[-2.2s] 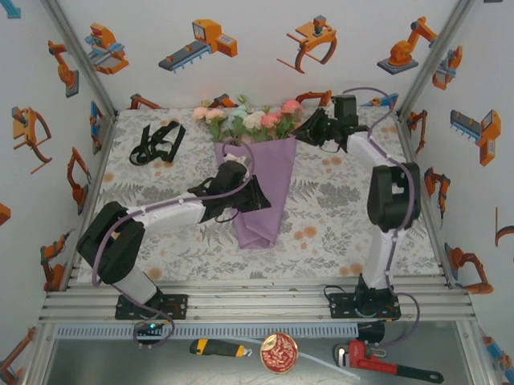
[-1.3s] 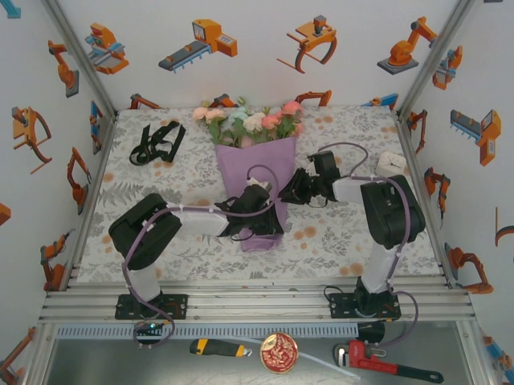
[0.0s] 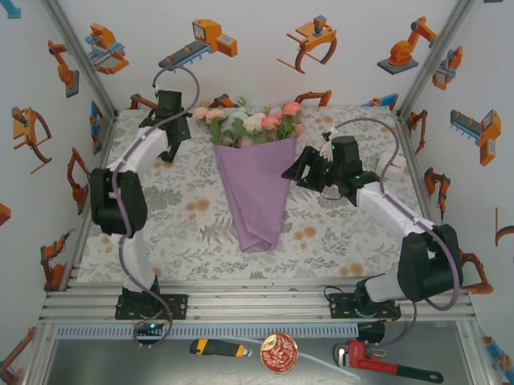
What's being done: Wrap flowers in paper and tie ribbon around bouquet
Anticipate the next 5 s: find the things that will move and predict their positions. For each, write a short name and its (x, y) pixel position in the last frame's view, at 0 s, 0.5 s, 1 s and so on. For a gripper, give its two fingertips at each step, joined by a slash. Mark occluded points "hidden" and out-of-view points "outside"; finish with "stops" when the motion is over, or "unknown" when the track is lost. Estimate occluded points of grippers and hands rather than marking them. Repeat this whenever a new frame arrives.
black ribbon: (157, 144) (157, 144) (158, 144) (168, 144) (192, 154) (198, 161) (203, 165) (207, 166) (237, 175) (245, 185) (252, 193)
robot's left gripper: (170, 124)/(181, 122) (169, 134)/(178, 134) (168, 134)/(170, 135) (172, 115)/(172, 115) (194, 101)/(194, 101) (199, 109)/(199, 109) (207, 110)/(207, 110) (202, 109)/(208, 107) (148, 151)/(160, 144) (192, 165)/(202, 168) (198, 169)/(207, 175)
robot's right gripper: (290, 164)/(302, 171) (288, 165)/(301, 172) (287, 159)/(300, 165) (276, 159)/(290, 160) (216, 165)/(230, 151) (203, 152)/(203, 152) (221, 147)/(235, 135) (218, 145)/(218, 145) (323, 150)/(323, 150) (316, 168)/(316, 168) (319, 170)/(319, 170)

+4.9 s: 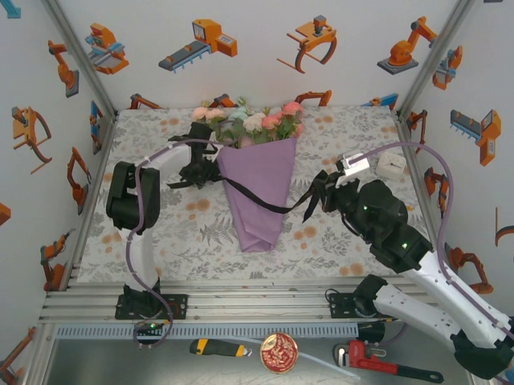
black ribbon: (252, 193) (254, 193) (253, 193) (252, 193) (251, 193) (250, 193) (259, 191) (263, 200) (257, 255) (239, 249) (243, 245)
robot's left gripper: (197, 171)/(206, 177) (200, 166)/(204, 169) (196, 162)/(196, 162) (212, 150)/(218, 151) (213, 156)/(220, 159) (216, 159)/(220, 161) (204, 152)/(204, 152) (69, 151)/(69, 151) (89, 185)/(89, 185) (83, 192)/(83, 192) (101, 174)/(101, 174)
robot's right gripper: (319, 169)/(319, 169) (320, 169)/(320, 169) (321, 169)/(321, 169) (319, 169)/(319, 169) (318, 169)/(318, 169) (318, 169)/(318, 169) (329, 167)/(329, 167) (457, 167)/(457, 167) (439, 187)/(439, 187) (373, 202)/(373, 202) (365, 206)/(365, 206)

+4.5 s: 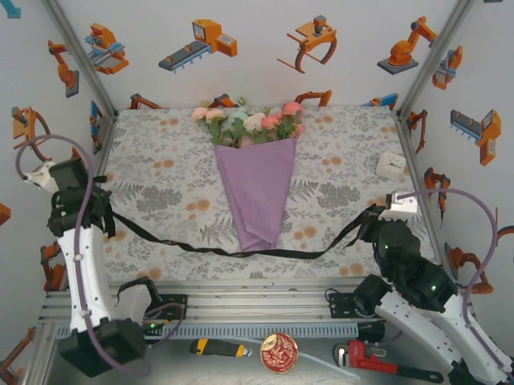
black ribbon: (239, 249) (243, 245) (246, 241) (250, 232) (253, 227) stops
robot's left gripper: (83, 192)/(83, 192) (102, 174)/(102, 174) (123, 174)/(124, 172) (118, 159)/(126, 147) (192, 174)/(205, 163) (220, 206)/(234, 195) (228, 205)/(235, 199) (231, 204)/(232, 203) (232, 203)/(233, 202) (234, 197)/(234, 197) (235, 213)/(235, 213)
robot's right gripper: (372, 202)/(372, 202) (365, 206)/(365, 206) (363, 189)/(363, 189) (352, 153)/(368, 163) (315, 180)/(328, 191) (291, 210)/(302, 220) (283, 206)/(292, 215) (288, 200)/(298, 210) (280, 206)/(286, 212) (280, 203)/(281, 203) (280, 215)/(281, 216)

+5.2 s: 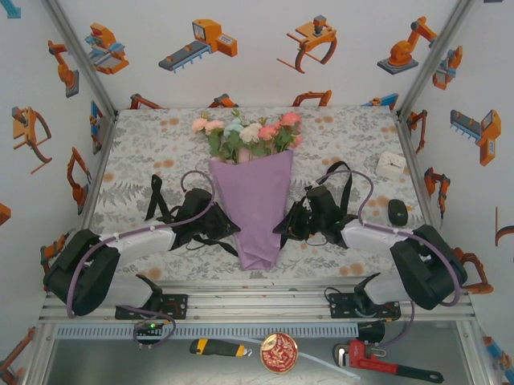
black ribbon: (253, 225) (253, 225) (253, 225) (253, 225) (253, 225) (256, 221) (254, 211) (252, 200) (235, 202) (234, 201) (236, 196)
robot's left gripper: (230, 219)/(233, 217) (217, 218)/(227, 212) (166, 212)/(174, 202) (148, 227)/(158, 213) (151, 222)/(161, 208) (165, 212)/(165, 212) (159, 185)/(159, 185) (176, 174)/(176, 174) (186, 209)/(186, 209) (185, 202)/(185, 202) (251, 153)/(262, 153)
robot's right gripper: (279, 219)/(284, 223) (284, 211)/(296, 217) (323, 173)/(336, 182) (327, 164)/(340, 172) (334, 162)/(334, 162) (334, 156)/(334, 156) (344, 147)/(344, 147) (319, 137)/(319, 137) (202, 177)/(215, 171) (238, 171)/(253, 168) (288, 182)/(304, 182)

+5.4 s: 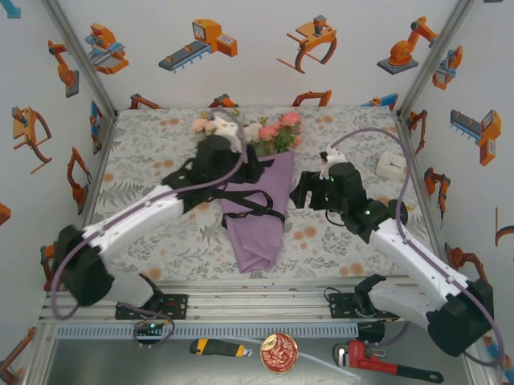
black ribbon: (238, 198) (238, 198) (238, 198) (238, 197) (241, 195) (245, 191) (247, 189) (247, 189) (239, 195) stops
robot's left gripper: (243, 152)/(260, 154) (152, 207)/(168, 199) (153, 217)/(169, 208) (156, 216)/(171, 207) (186, 198)/(199, 193) (237, 175)/(248, 179) (200, 159)/(214, 160) (205, 166)/(209, 166) (163, 188)/(168, 184) (180, 171)/(189, 167) (266, 195)/(273, 208)
robot's right gripper: (297, 182)/(315, 182) (233, 182)/(246, 168) (228, 193)/(233, 186) (229, 190)/(229, 190) (244, 133)/(244, 133) (276, 157)/(276, 157) (287, 165)/(287, 165) (284, 168)/(284, 168) (286, 172)/(286, 172) (286, 173)/(286, 173) (283, 169)/(283, 169)

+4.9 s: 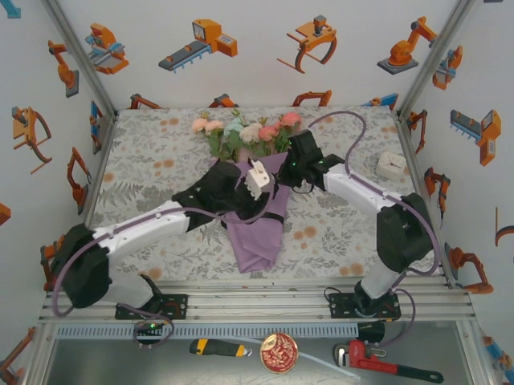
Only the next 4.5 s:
robot's left gripper: (265, 191)/(272, 202) (271, 200)/(277, 215) (277, 206)/(277, 206) (278, 200)/(278, 200) (278, 193)/(278, 193) (279, 187)/(279, 187) (270, 177)/(275, 181) (251, 201)/(255, 198) (261, 200)/(265, 193) (260, 200)/(265, 191)
robot's right gripper: (282, 169)/(282, 169) (288, 167)/(288, 167) (284, 172)/(284, 172) (280, 203)/(281, 204) (278, 195)/(289, 200) (274, 192)/(281, 194) (272, 195)/(272, 195) (273, 192)/(273, 192) (276, 187)/(276, 187) (275, 186)/(276, 186)

